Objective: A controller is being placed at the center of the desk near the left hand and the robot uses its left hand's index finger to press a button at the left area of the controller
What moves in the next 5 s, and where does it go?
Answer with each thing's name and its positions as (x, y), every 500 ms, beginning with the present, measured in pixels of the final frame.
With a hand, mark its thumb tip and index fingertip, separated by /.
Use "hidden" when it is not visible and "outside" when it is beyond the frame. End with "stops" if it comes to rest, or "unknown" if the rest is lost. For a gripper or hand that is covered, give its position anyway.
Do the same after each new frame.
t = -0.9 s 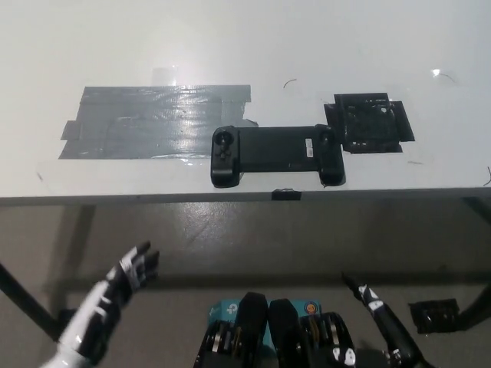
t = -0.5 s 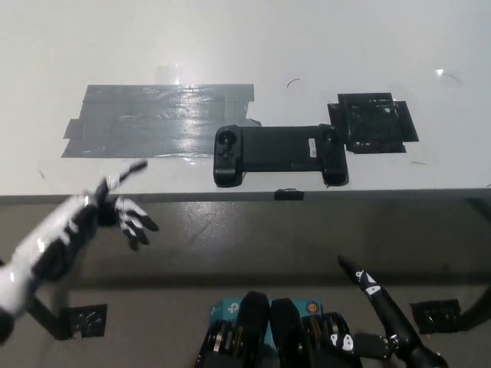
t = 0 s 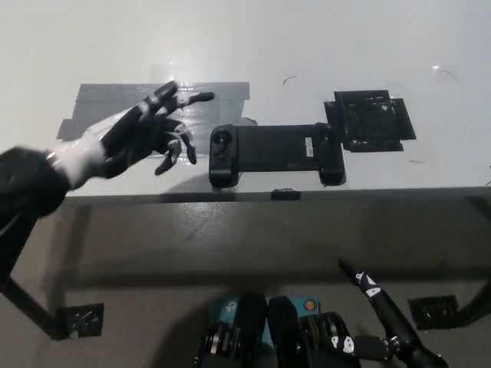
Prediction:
left hand: (174, 83)/(213, 96) (210, 106)/(223, 133) (213, 112)/(229, 146) (211, 98)/(229, 137) (218, 99)/(231, 138) (218, 106)/(227, 142) (215, 113)/(224, 149) (213, 120)/(222, 156) (215, 117)/(223, 153) stops
right hand: (316, 340)/(339, 259) (319, 336)/(342, 255) (319, 330)/(342, 248) (320, 330)/(342, 248) (320, 329)/(342, 247) (320, 325)/(342, 243) (320, 323)/(342, 241) (321, 321)/(343, 240) (321, 317)/(343, 235) stops

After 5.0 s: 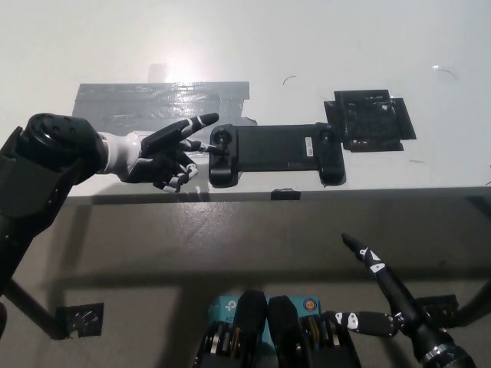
left hand: (218, 117)/(226, 152) (215, 114)/(224, 149) (215, 117)/(223, 152) (217, 118)/(226, 152) (218, 120)/(227, 153) (216, 123)/(226, 154) (224, 108)/(234, 140) (227, 38)/(260, 79) (192, 119)/(245, 144) (162, 243)/(220, 250) (148, 313)/(189, 312)
right hand: (321, 317)/(343, 235) (321, 317)/(343, 235) (321, 316)/(342, 234) (321, 311)/(341, 229) (321, 308)/(340, 226) (321, 309)/(339, 227) (321, 310)/(339, 228) (321, 312)/(339, 229) (320, 328)/(339, 246) (320, 353)/(340, 273) (322, 366)/(338, 302)

